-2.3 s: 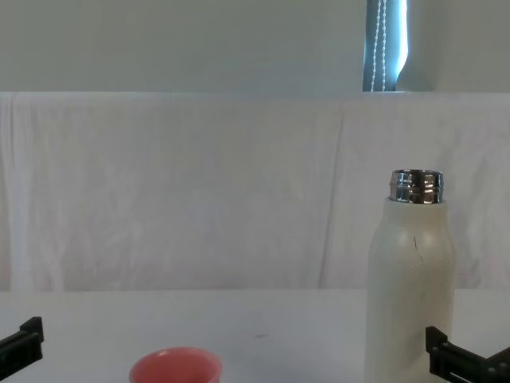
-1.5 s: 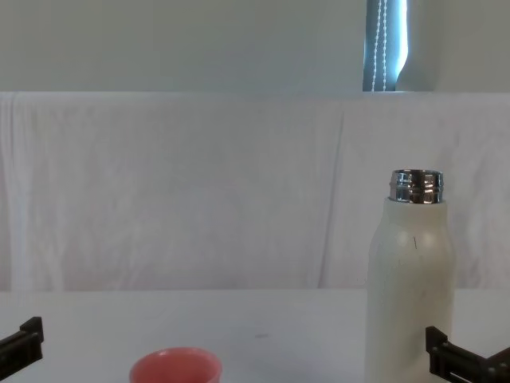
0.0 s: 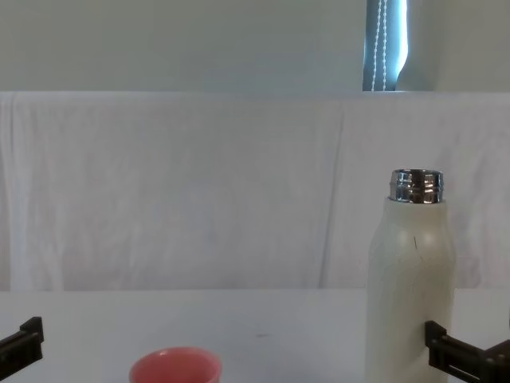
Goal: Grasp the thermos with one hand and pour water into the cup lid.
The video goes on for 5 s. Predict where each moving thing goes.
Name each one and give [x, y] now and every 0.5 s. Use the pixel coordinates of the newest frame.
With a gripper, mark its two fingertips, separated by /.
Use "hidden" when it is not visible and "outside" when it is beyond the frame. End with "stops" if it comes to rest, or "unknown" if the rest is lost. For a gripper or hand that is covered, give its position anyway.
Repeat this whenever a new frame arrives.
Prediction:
white thermos with steel neck: [410, 298] [410, 298] [410, 298] [404, 297] [406, 297] [409, 297] [410, 298] [410, 298] [405, 298] [401, 297] [398, 290]
robot's right gripper: [428, 316]/outside [409, 313]/[491, 302] [386, 316]/[465, 302] [369, 316]/[445, 301] [377, 315]/[452, 302] [385, 312]/[458, 301] [380, 306]/[453, 298] [372, 300]/[444, 295] [362, 302]/[432, 296] [353, 299]/[421, 295] [355, 300]/[421, 296]

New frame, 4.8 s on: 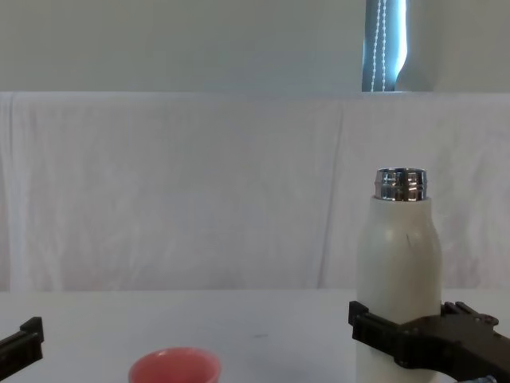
white thermos with steel neck: [398, 297] [398, 279] [397, 261] [388, 256] [366, 267] [343, 276] [330, 281] [322, 286] [316, 290] stops
robot's right gripper: [354, 300]/[420, 296] [355, 283]/[423, 275] [352, 260]/[421, 243] [340, 260]/[409, 234] [318, 273]/[384, 233] [295, 292]/[355, 238] [288, 306]/[340, 242] [290, 317]/[332, 246] [288, 324]/[322, 249] [287, 327]/[315, 251] [292, 326]/[314, 249]

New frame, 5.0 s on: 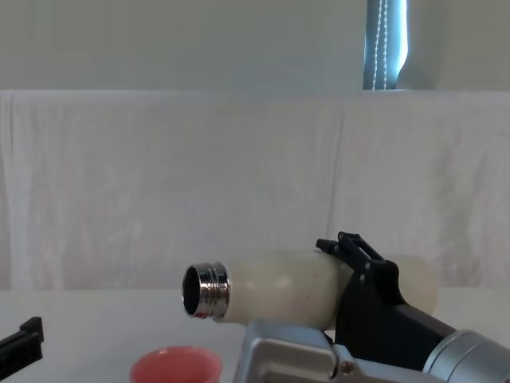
white thermos with steel neck: [313, 289] [315, 289] [313, 287] [312, 285] [316, 283] [318, 283] [318, 284] [320, 283] [326, 279] [337, 272] [343, 267]
robot's right gripper: [292, 326]/[314, 249] [297, 325]/[315, 248] [293, 323]/[308, 245] [294, 320]/[307, 242] [298, 319]/[310, 241] [301, 318]/[313, 240] [302, 320]/[313, 242] [301, 321]/[311, 243] [306, 315]/[324, 239] [313, 309]/[342, 235] [315, 300]/[352, 228]

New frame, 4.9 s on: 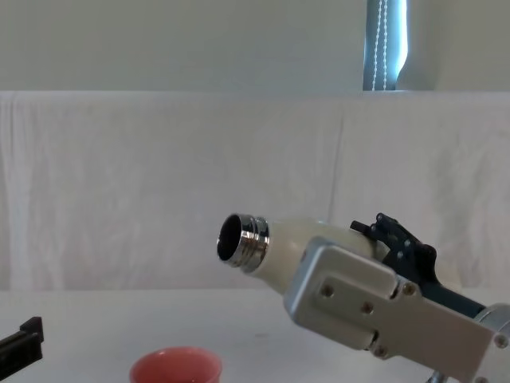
white thermos with steel neck: [341, 268] [352, 263] [364, 259] [376, 255] [381, 256] [377, 264] [372, 272] [367, 277] [361, 281] [357, 285] [358, 289]
robot's right gripper: [314, 303]/[349, 230] [319, 292]/[369, 228] [324, 277]/[386, 228] [333, 261]/[399, 231] [340, 258]/[406, 247] [344, 266]/[410, 264] [333, 270]/[398, 264] [321, 269]/[383, 265] [317, 272]/[379, 270] [317, 277]/[379, 274] [317, 282]/[379, 279]

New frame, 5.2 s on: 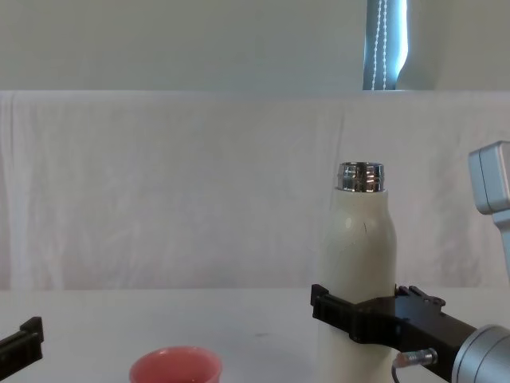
robot's right gripper: [318, 282]/[379, 280] [317, 286]/[381, 283] [328, 285]/[392, 283] [331, 282]/[395, 279] [330, 282]/[397, 278] [349, 292]/[418, 287] [380, 298]/[452, 293] [419, 309]/[496, 302] [451, 324]/outside [452, 330]/outside [430, 336]/outside

